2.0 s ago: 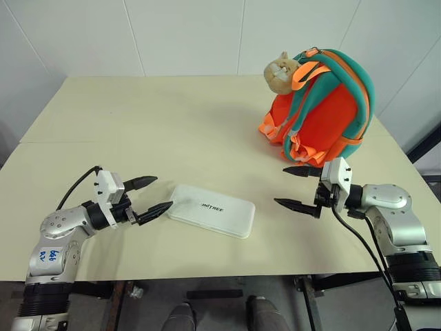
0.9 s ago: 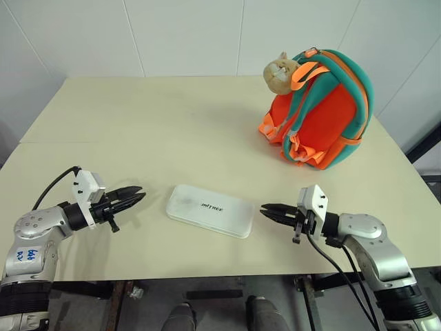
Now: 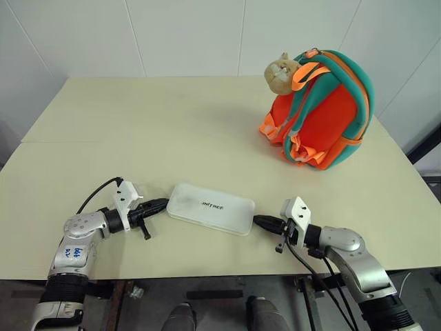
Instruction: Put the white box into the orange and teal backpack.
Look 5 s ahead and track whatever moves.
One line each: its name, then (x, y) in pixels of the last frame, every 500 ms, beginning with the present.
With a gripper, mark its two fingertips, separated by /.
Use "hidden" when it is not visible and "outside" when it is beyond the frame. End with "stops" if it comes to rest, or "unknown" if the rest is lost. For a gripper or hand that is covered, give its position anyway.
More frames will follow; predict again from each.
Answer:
white box: (211, 209) (217, 204) (222, 203) (222, 203) (222, 203) (222, 203) (209, 205) (203, 201) (196, 197) stops
left gripper: (169, 200)/(169, 203) (175, 202)/(174, 205) (180, 204)/(179, 207) (165, 199)/(174, 210) (163, 190)/(167, 188) (177, 199)/(185, 194) (188, 203)/(196, 199) (181, 201)/(189, 197) (175, 199)/(182, 195) (171, 198)/(176, 194) (173, 201)/(178, 197)
right gripper: (253, 217)/(253, 220) (260, 205)/(260, 208) (263, 200)/(263, 203) (286, 192)/(278, 208) (280, 187)/(271, 206) (266, 198)/(257, 217) (252, 203)/(241, 223) (274, 176)/(258, 191) (297, 148)/(276, 159) (310, 121)/(285, 126) (289, 112)/(267, 116)

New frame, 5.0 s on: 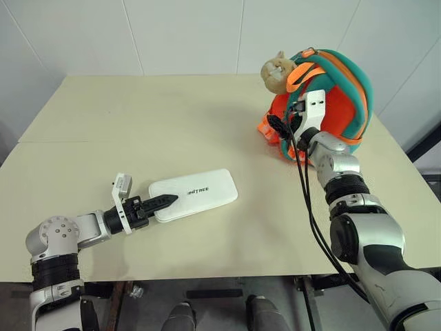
white box: (194, 195) (179, 193) (155, 176) (163, 143) (192, 142) (223, 144) hidden hidden hidden hidden hidden
orange and teal backpack: (320, 109) (283, 116) (280, 142) (280, 157) (283, 160) (283, 161) (281, 164) (278, 163) (276, 165) (274, 165) (271, 166)
tan plush zipper charm: (278, 74) (235, 91) (232, 128) (233, 148) (234, 150) (228, 148) (220, 155) (221, 154) (219, 157) (212, 162) (202, 170)
left gripper: (173, 201)/(178, 197) (161, 200)/(165, 196) (138, 189)/(142, 184) (142, 165)/(146, 158) (165, 161)/(171, 156) (201, 150)/(207, 151) (243, 148)/(245, 153) (222, 125)/(224, 160) (192, 134)/(194, 173) (192, 144)/(195, 175) (190, 161)/(193, 180)
right gripper: (289, 112)/(267, 116) (246, 126)/(238, 125) (256, 168)/(251, 174) (263, 191)/(259, 199) (266, 198)/(261, 207) (265, 203)/(260, 213) (258, 206)/(252, 217) (256, 205)/(252, 214) (253, 203)/(247, 213) (251, 203)/(245, 213) (249, 204)/(243, 213)

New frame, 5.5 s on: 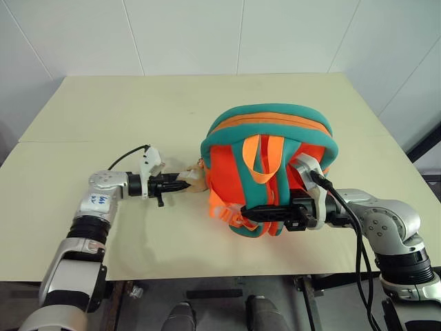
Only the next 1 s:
orange and teal backpack: (268, 166) (274, 164) (276, 163)
tan plush zipper charm: (193, 179) (196, 175) (200, 169)
left gripper: (188, 177)/(191, 185) (176, 179)/(186, 199) (170, 182)/(183, 206)
right gripper: (247, 204)/(241, 213) (263, 188)/(253, 208) (279, 180)/(271, 208)

